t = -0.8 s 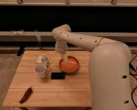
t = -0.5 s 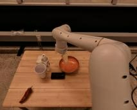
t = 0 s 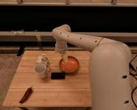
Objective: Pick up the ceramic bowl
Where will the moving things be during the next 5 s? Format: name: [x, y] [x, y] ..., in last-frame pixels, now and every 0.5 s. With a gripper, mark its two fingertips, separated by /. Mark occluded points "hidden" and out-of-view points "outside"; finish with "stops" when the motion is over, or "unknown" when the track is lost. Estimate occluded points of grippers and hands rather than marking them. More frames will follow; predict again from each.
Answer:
orange ceramic bowl: [69, 65] [69, 65] [69, 65] [69, 65] [69, 65] [69, 65] [69, 65] [69, 65] [69, 65] [70, 64] [74, 62]
robot's right gripper: [65, 64]/[55, 55] [65, 64]/[55, 55] [65, 64]/[55, 55] [67, 65]/[57, 56] [75, 72]/[67, 61] [76, 76]/[69, 65] [77, 77]/[72, 66] [77, 77]/[72, 66] [75, 75]/[72, 69] [74, 73]/[73, 70] [76, 70]/[74, 67]

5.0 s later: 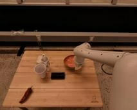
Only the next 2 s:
orange ceramic bowl: [74, 62] [73, 59] [73, 57] stops
robot's right gripper: [76, 70]/[74, 67] [76, 68]/[74, 64] [75, 65]/[74, 61] stops

